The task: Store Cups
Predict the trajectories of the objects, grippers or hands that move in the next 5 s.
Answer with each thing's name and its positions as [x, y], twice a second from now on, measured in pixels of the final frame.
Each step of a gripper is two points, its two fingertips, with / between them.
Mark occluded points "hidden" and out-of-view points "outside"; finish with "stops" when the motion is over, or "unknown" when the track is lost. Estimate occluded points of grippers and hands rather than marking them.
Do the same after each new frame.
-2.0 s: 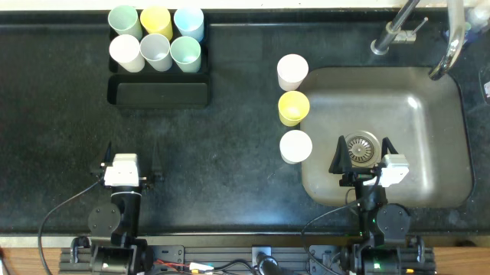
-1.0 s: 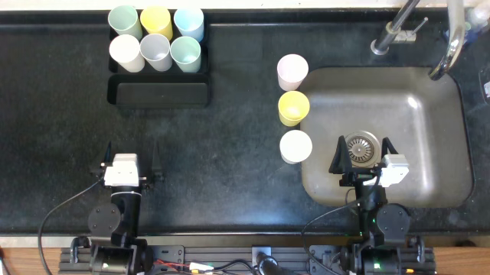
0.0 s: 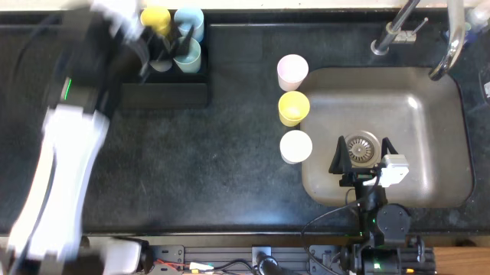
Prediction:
pink cup: [292, 72] [292, 72] [292, 72] [292, 72] [285, 71] [122, 23] [123, 44] [124, 65] [125, 80] [127, 84] [127, 86]
left gripper: [150, 26]/[193, 29] [251, 50]/[297, 46] [247, 73]/[289, 63] [251, 79]/[289, 70] [271, 73]/[277, 70] [103, 37]/[109, 34] [105, 54]/[111, 51] [107, 72]/[113, 68] [106, 86]/[118, 76] [100, 94]/[128, 71] [133, 102]/[166, 77]

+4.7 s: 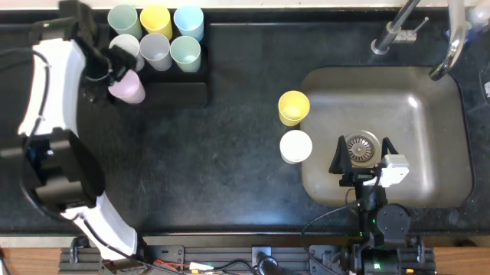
yellow cup: [293, 108] [293, 108] [293, 108] [282, 105] [227, 91] [171, 76] [158, 75] [156, 77] [155, 79] [157, 81] [159, 83]
left gripper: [98, 98]/[132, 69] [157, 105]/[190, 82] [216, 113]/[248, 96] [253, 116]/[282, 104] [204, 100]/[222, 92] [155, 84]/[163, 80] [144, 82]/[150, 78] [143, 84]/[149, 80] [138, 94]/[149, 88] [126, 119]/[149, 105] [114, 143]/[149, 123]

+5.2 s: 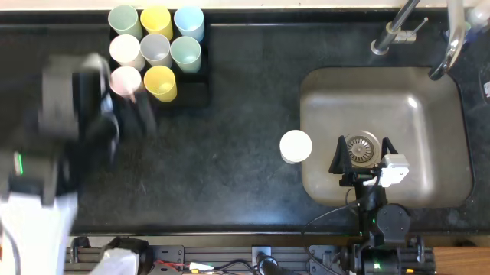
left gripper: [109, 153]/[149, 130] [122, 146]/[165, 140] [130, 141]/[174, 147] stops
right gripper: [341, 136]/[385, 137] [341, 136]/[385, 137] [341, 136]/[385, 137] [341, 136]/[385, 137] [340, 137]/[383, 135] [336, 139]/[378, 129] [332, 142]/[373, 123] [308, 153]/[344, 136] [301, 150]/[318, 142] [304, 142]/[310, 139] [303, 139]/[309, 136]

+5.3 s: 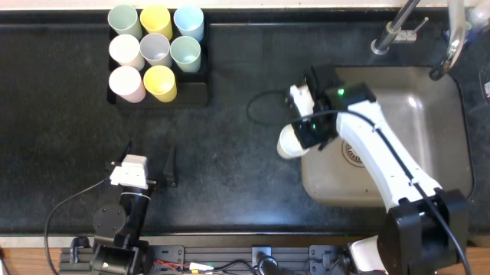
white cup: [294, 141] [246, 76] [210, 74] [198, 77] [193, 79] [194, 85] stops
right gripper: [302, 137]/[309, 134] [256, 74]/[262, 71] [219, 72]/[224, 69] [207, 76]/[212, 72] [202, 78]/[208, 75] [203, 83]/[208, 80] [201, 86]/[211, 79] [193, 89]/[217, 75] [204, 67]/[233, 53] [268, 51]/[309, 40] [344, 90]/[394, 86]

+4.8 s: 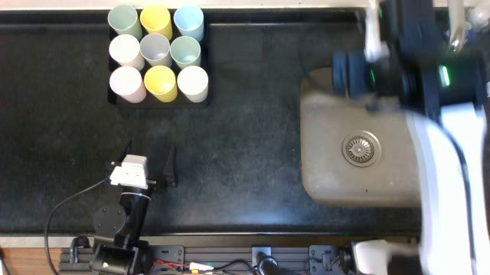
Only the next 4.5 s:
right gripper: [339, 73]/[387, 65] [351, 117]/[406, 118] [335, 134]/[384, 134] [335, 137]/[382, 137] [346, 135]/[394, 139] [336, 137]/[381, 137] stops

